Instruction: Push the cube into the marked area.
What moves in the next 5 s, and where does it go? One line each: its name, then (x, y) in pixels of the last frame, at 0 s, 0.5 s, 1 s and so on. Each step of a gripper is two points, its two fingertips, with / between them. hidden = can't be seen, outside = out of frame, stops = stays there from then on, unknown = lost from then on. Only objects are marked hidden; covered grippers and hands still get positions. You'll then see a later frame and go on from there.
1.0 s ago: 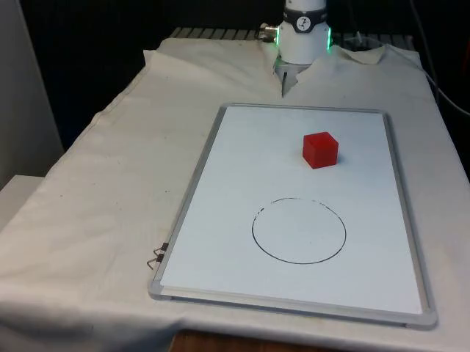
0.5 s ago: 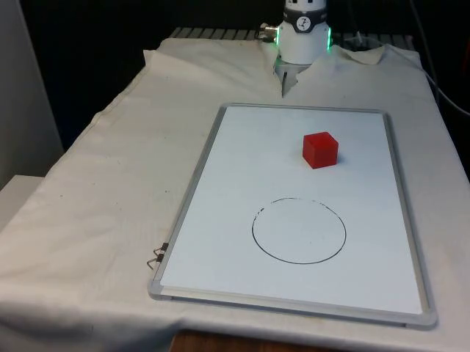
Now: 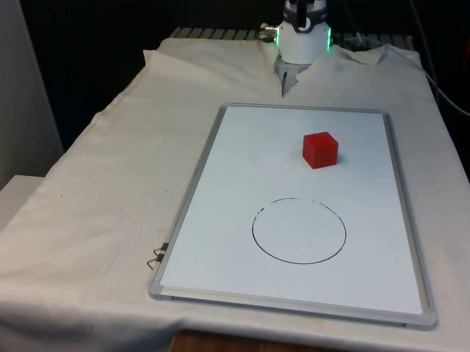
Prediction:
red cube: (320, 150) (320, 150) (320, 150) (320, 150) (320, 150) (320, 150) (322, 152) (324, 153) (328, 162) (332, 173) (335, 183)
black robot gripper: (300, 26)/(304, 26) (298, 49)/(303, 49) (300, 72)/(305, 72) (302, 94)/(305, 94) (304, 115)/(308, 115) (306, 134)/(310, 134) (312, 143)/(316, 142) (318, 148)/(322, 147) (326, 158)/(330, 156) (335, 169)/(339, 167) (341, 178)/(345, 176)

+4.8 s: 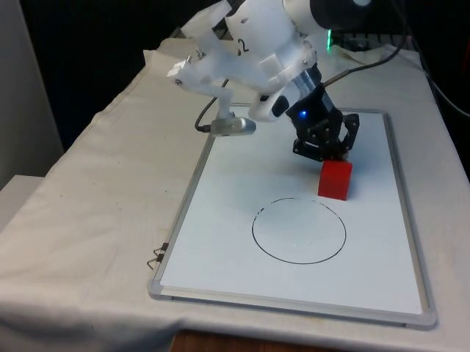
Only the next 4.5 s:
red cube: (335, 180) (336, 189) (336, 198) (336, 207) (329, 213) (322, 218) (314, 225) stops
black robot gripper: (340, 175)/(344, 173) (343, 183)/(347, 181) (347, 191)/(350, 189) (343, 201)/(347, 198) (336, 208)/(340, 206) (328, 211)/(333, 210) (327, 210)/(331, 208) (330, 196)/(335, 195) (330, 183)/(335, 182) (328, 172)/(333, 171)

